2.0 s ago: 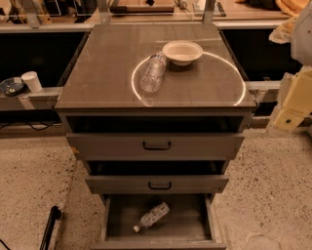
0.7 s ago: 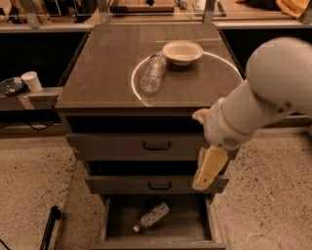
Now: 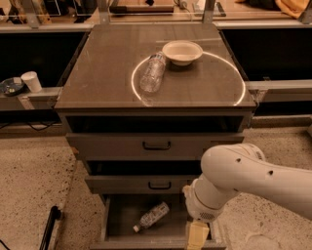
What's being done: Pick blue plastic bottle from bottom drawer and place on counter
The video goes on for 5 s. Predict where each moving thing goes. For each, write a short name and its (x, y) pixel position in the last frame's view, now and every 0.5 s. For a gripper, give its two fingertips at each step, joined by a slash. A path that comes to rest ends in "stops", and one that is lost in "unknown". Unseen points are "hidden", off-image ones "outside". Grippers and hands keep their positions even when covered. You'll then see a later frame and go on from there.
robot gripper: (183, 189)/(192, 248) (182, 189)/(191, 248) (178, 196)/(186, 248) (174, 206)/(183, 248) (170, 210)/(179, 248) (164, 206)/(170, 248) (158, 206)/(161, 248) (155, 212)/(159, 248) (158, 210)/(164, 248) (165, 207)/(172, 248) (167, 203)/(173, 248)

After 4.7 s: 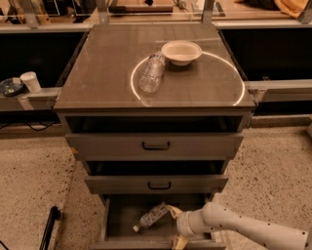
robot gripper: (167, 206)/(175, 248) (168, 202)/(173, 247) (167, 197)/(169, 241) (165, 196)/(165, 232) (163, 198)/(163, 229) (161, 198)/(162, 230) (162, 199)/(163, 229) (162, 202)/(162, 225) (161, 204)/(162, 223) (161, 202)/(163, 228) (160, 197)/(165, 238)

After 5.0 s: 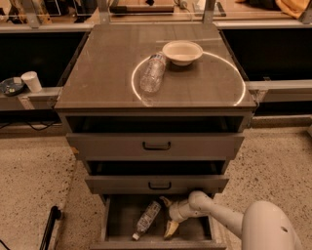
robot gripper: (160, 197)/(165, 238) (160, 197)/(165, 238) (158, 198)/(165, 238) (157, 199)/(165, 239) (155, 200)/(165, 240) (150, 202)/(167, 239) (146, 206)/(172, 237) (142, 209)/(174, 234) (141, 209)/(174, 233) (140, 210)/(174, 229) (140, 210)/(175, 228)

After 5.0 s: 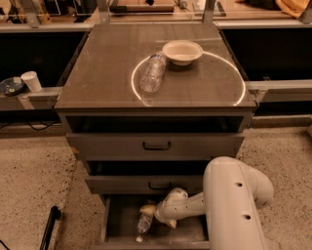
blue-labelled plastic bottle with white cap: (146, 219) (146, 219) (146, 219) (146, 219) (146, 220) (156, 224) (155, 224) (156, 223) (158, 223) (160, 222) (163, 222)
robot gripper: (140, 210)/(175, 228) (140, 212)/(172, 229) (140, 214)/(170, 230) (142, 214)/(170, 230) (142, 214)/(169, 230) (145, 218)/(167, 229) (147, 218)/(164, 228) (148, 218)/(165, 228) (150, 217)/(166, 228) (154, 217)/(168, 228) (158, 216)/(171, 229)

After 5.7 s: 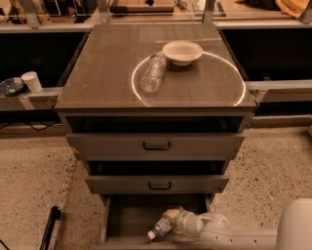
blue-labelled plastic bottle with white cap: (167, 222) (168, 221) (173, 219) (180, 213) (191, 205) (202, 196) (208, 185) (211, 174) (213, 167) (215, 160) (221, 135)
robot gripper: (163, 215)/(174, 230) (164, 214)/(174, 230) (169, 211)/(178, 227) (176, 206)/(186, 222) (187, 197)/(197, 214) (198, 188)/(209, 206) (204, 177)/(214, 196) (206, 165)/(217, 185) (206, 158)/(219, 178) (207, 151)/(221, 170) (213, 125)/(228, 144)

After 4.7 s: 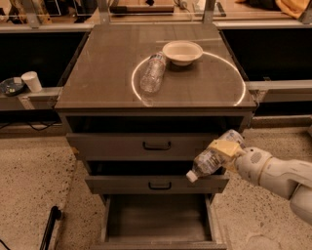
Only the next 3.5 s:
blue-labelled plastic bottle with white cap: (216, 155) (223, 123) (230, 88) (223, 74) (215, 61) (210, 64) (201, 71) (203, 72)
robot gripper: (209, 146)/(222, 165) (215, 113)/(230, 132) (219, 79)/(236, 98) (212, 63)/(231, 81) (205, 47)/(226, 64) (200, 53)/(220, 70) (193, 60)/(213, 76) (187, 53)/(218, 80)

